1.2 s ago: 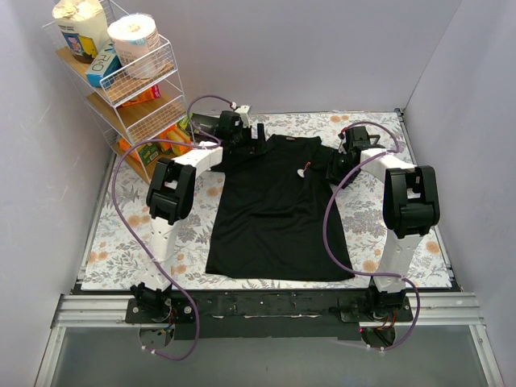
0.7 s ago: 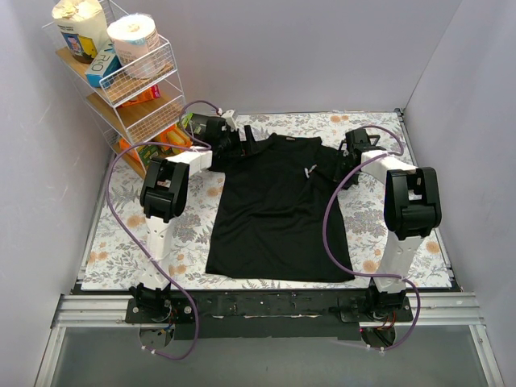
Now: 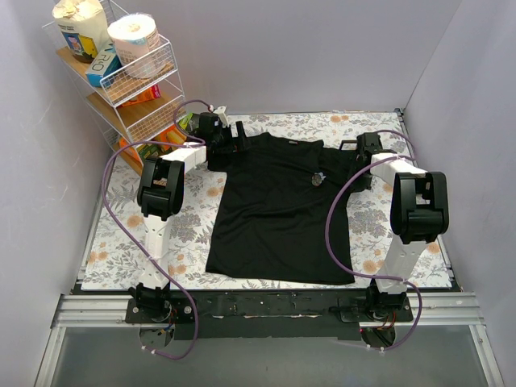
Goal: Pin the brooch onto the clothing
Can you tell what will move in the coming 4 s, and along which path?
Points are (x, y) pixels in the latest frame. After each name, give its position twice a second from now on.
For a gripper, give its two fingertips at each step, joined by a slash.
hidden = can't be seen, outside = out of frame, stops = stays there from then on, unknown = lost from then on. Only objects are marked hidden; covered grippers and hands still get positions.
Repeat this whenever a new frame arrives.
robot's left gripper: (231, 146)/(250, 144) (241, 139)/(260, 139) (244, 138)/(264, 139) (240, 144)/(258, 142) (238, 146)/(255, 143) (233, 148)/(250, 144) (231, 149)/(249, 144) (229, 149)/(247, 145) (231, 137)/(251, 135)
robot's right gripper: (350, 190)/(351, 190) (343, 170)/(354, 173) (340, 168)/(351, 171) (358, 173)/(369, 178) (359, 171)/(364, 173) (365, 177)/(365, 177) (372, 180)/(372, 180) (375, 181)/(375, 181) (374, 158)/(385, 162)

